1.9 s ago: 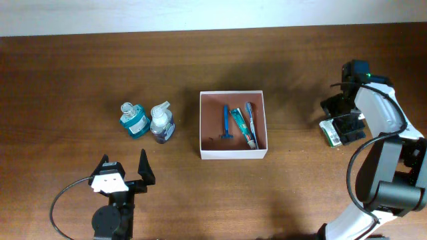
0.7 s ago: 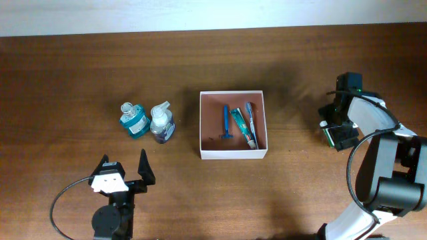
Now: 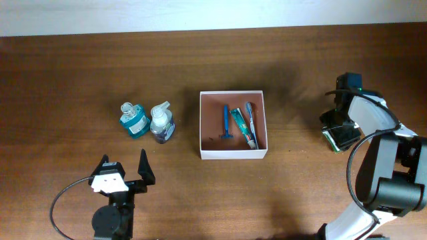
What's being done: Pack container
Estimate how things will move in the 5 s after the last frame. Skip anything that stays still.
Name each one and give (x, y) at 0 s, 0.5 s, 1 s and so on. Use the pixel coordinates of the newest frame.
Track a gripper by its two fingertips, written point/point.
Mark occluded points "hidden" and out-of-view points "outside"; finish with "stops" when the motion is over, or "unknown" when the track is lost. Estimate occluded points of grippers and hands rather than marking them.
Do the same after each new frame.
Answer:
green and white soap packet: (337, 138) (335, 117) (297, 105) hidden hidden hidden (235, 143) stops
robot's right gripper: (330, 128)/(341, 144) (324, 106)/(339, 120) (287, 95)/(309, 101) (247, 113)/(269, 104) (244, 126)/(260, 107) (241, 131)/(251, 106) (240, 130)/(249, 104) (246, 112)/(265, 88) (295, 86)/(325, 77) (306, 85)/(338, 78) (306, 85)/(338, 78)

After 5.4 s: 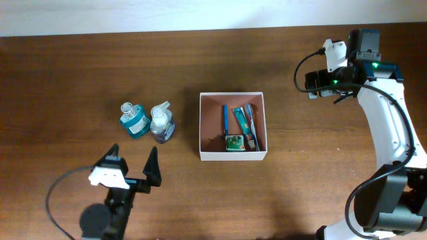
clear pump bottle with purple liquid: (162, 124) (162, 124) (162, 124) (162, 124) (162, 124) (162, 124) (162, 124) (162, 125) (161, 126) (161, 119) (174, 104)
robot's left gripper: (118, 144)/(153, 146) (119, 101)/(157, 103) (148, 93)/(181, 97) (147, 97)/(175, 101) (149, 112)/(173, 116) (151, 113)/(170, 115) (151, 111)/(170, 116) (155, 112)/(170, 117) (158, 112)/(166, 114) (158, 100)/(167, 103) (169, 78)/(177, 80)

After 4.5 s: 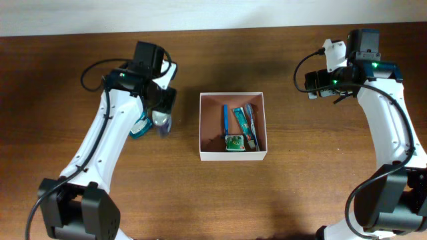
clear pump bottle with purple liquid: (161, 117) (175, 104) (193, 95) (211, 94) (217, 92) (218, 90) (217, 92) (216, 96) (218, 107) (224, 109) (226, 111)
robot's left gripper: (159, 99)/(168, 101) (169, 76)/(177, 78) (197, 69)/(204, 73) (218, 69)/(224, 76) (229, 71)/(234, 78) (233, 73)/(238, 83) (234, 73)/(237, 79) (228, 83)/(231, 88) (229, 90)/(232, 98) (235, 91)/(235, 102) (239, 94)/(238, 103)

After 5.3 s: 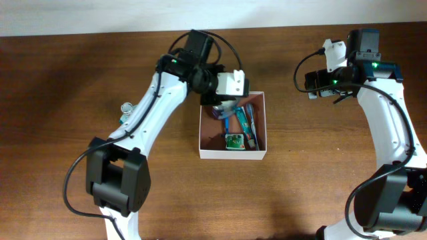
clear pump bottle with purple liquid: (225, 103) (215, 101) (211, 103) stops
robot's left gripper: (234, 88)/(233, 96) (219, 81)/(220, 91) (219, 74)/(221, 98) (213, 69)/(220, 92) (208, 72)/(220, 91) (184, 52)/(202, 64) (120, 81)/(147, 83) (113, 98)/(139, 101) (127, 100)/(147, 107) (130, 108)/(149, 116) (132, 113)/(145, 119)

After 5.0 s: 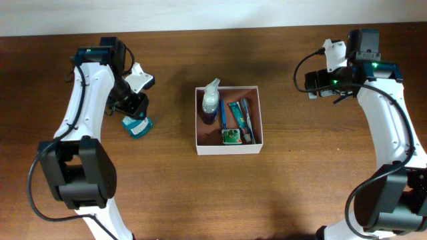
teal mouthwash bottle: (136, 122) (136, 123) (137, 121) (150, 109) (181, 95) (203, 109) (213, 107) (224, 105) (220, 111) (213, 122) (209, 129)
robot's left gripper: (132, 113)/(145, 118) (134, 113)/(143, 117) (134, 110)/(144, 113) (147, 96)/(158, 98) (175, 84)/(186, 85) (197, 95)/(209, 98) (213, 87)/(225, 91) (222, 91)/(233, 94) (217, 98)/(228, 102) stops

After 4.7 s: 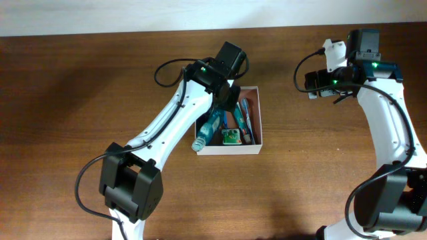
teal mouthwash bottle: (209, 129) (209, 129) (209, 129) (209, 129) (209, 129) (209, 129) (208, 129) (209, 126) (211, 122) (214, 115) (212, 117)
robot's left gripper: (214, 97)/(231, 102) (213, 99)/(228, 104) (196, 119)/(212, 125) (188, 136)/(206, 142) (188, 139)/(206, 145) (189, 144)/(202, 149) (192, 145)/(201, 149) (196, 134)/(205, 137) (203, 123)/(212, 126) (209, 106)/(218, 109) (208, 102)/(218, 105)

